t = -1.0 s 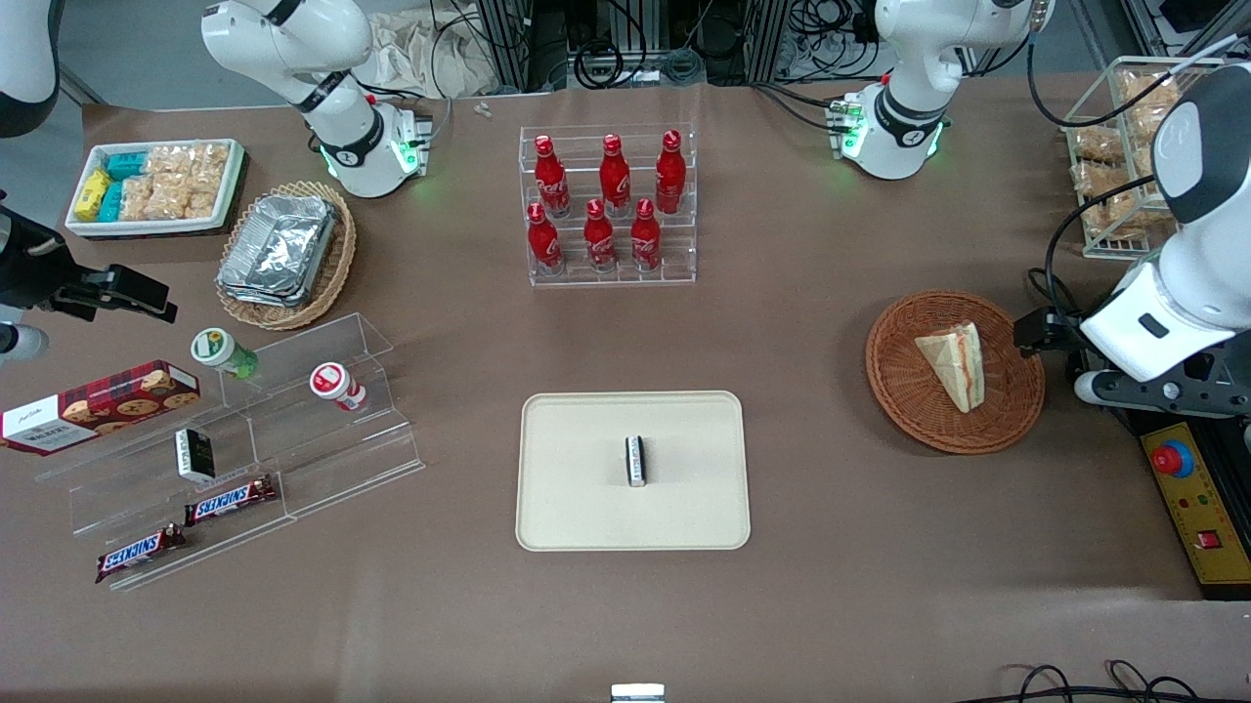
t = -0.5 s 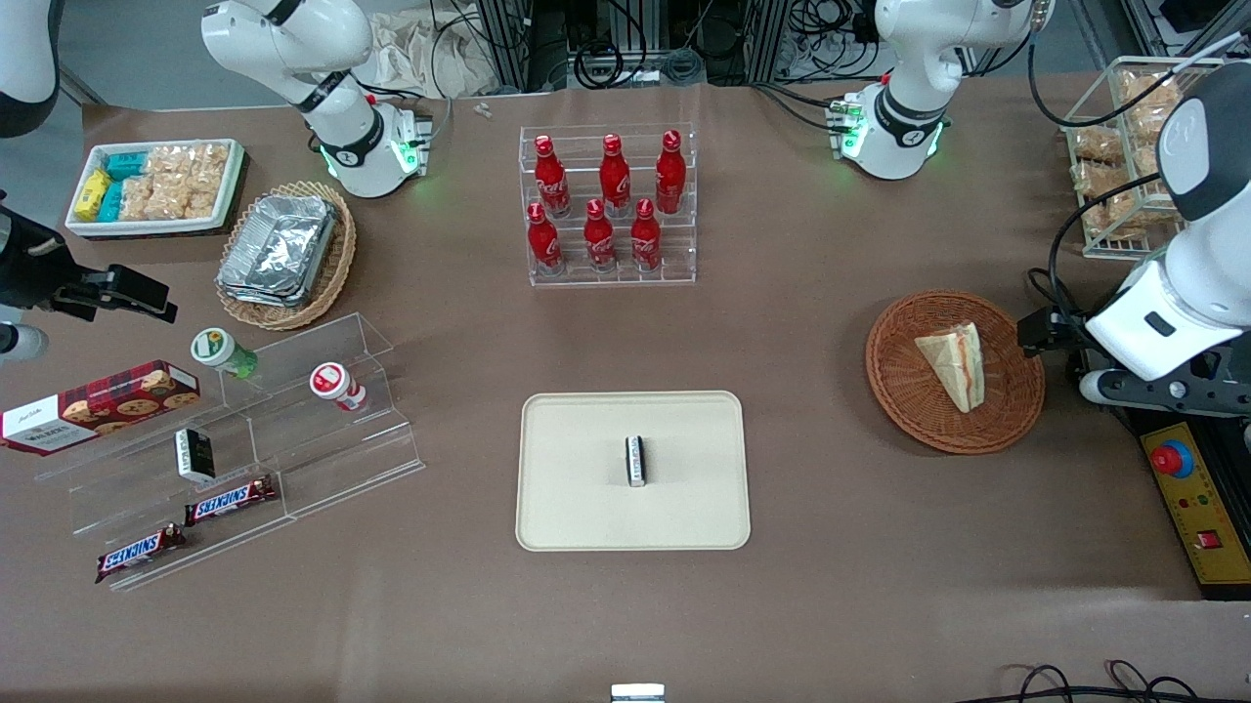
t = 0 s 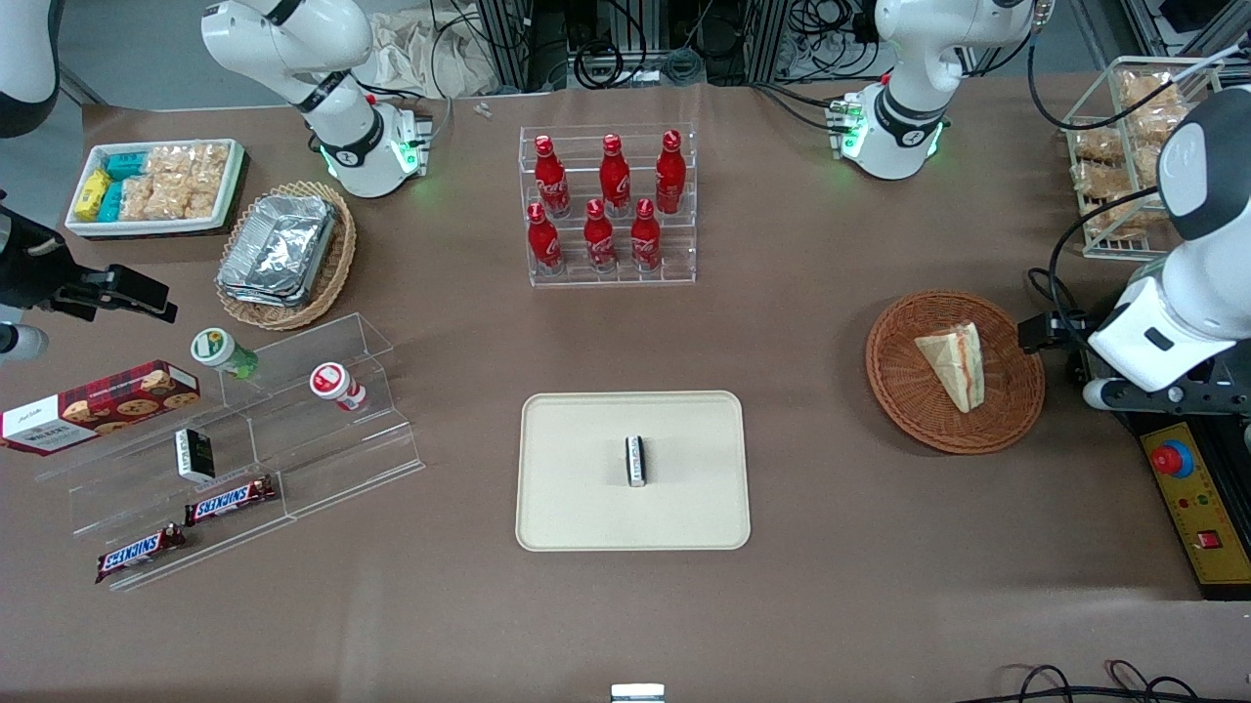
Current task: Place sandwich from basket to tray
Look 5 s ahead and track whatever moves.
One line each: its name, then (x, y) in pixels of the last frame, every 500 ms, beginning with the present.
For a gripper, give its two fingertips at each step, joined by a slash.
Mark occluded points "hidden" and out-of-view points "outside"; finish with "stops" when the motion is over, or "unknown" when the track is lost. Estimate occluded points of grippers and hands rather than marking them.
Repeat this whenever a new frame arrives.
wrapped triangular sandwich: (954, 363) (954, 363) (954, 363) (954, 363) (954, 363) (954, 363) (954, 364) (953, 365) (952, 366) (974, 365) (1018, 361)
gripper: (1026, 349)/(1105, 351) (1014, 352)/(1082, 344) (984, 354)/(1041, 333) (963, 357)/(1017, 338) (952, 362)/(1004, 343) (939, 361)/(988, 343) (930, 365)/(978, 348) (925, 367)/(971, 351) (937, 364)/(956, 357) (945, 362)/(955, 359) (1012, 350)/(1025, 346)

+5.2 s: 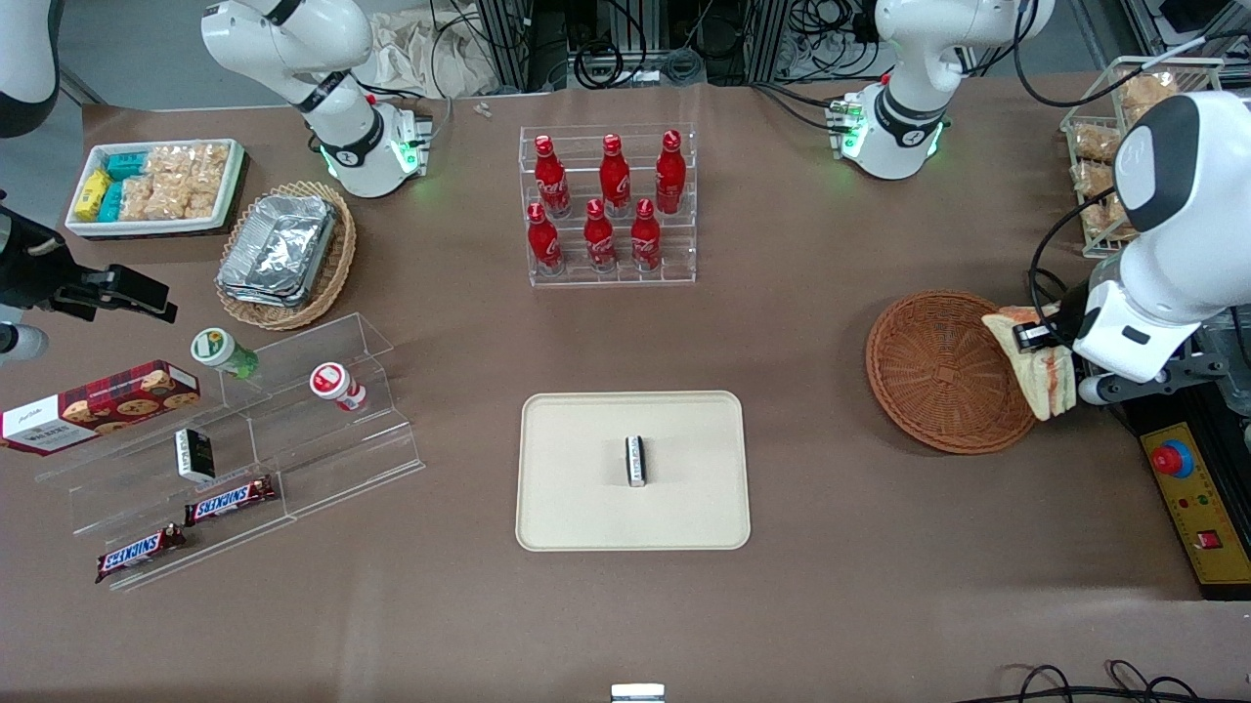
wrapped triangular sandwich: (1034, 359) (908, 386) (768, 430) hidden hidden hidden (725, 463) stops
gripper: (1026, 349)/(1040, 346) (891, 373)/(905, 371) (756, 423)/(769, 422) (727, 431)/(738, 431) (720, 451)/(731, 451) (720, 451)/(732, 452) (696, 459)/(744, 461) (696, 463)/(751, 466) (780, 417)/(844, 412) (903, 339)/(972, 331) (1044, 292)/(1117, 292)

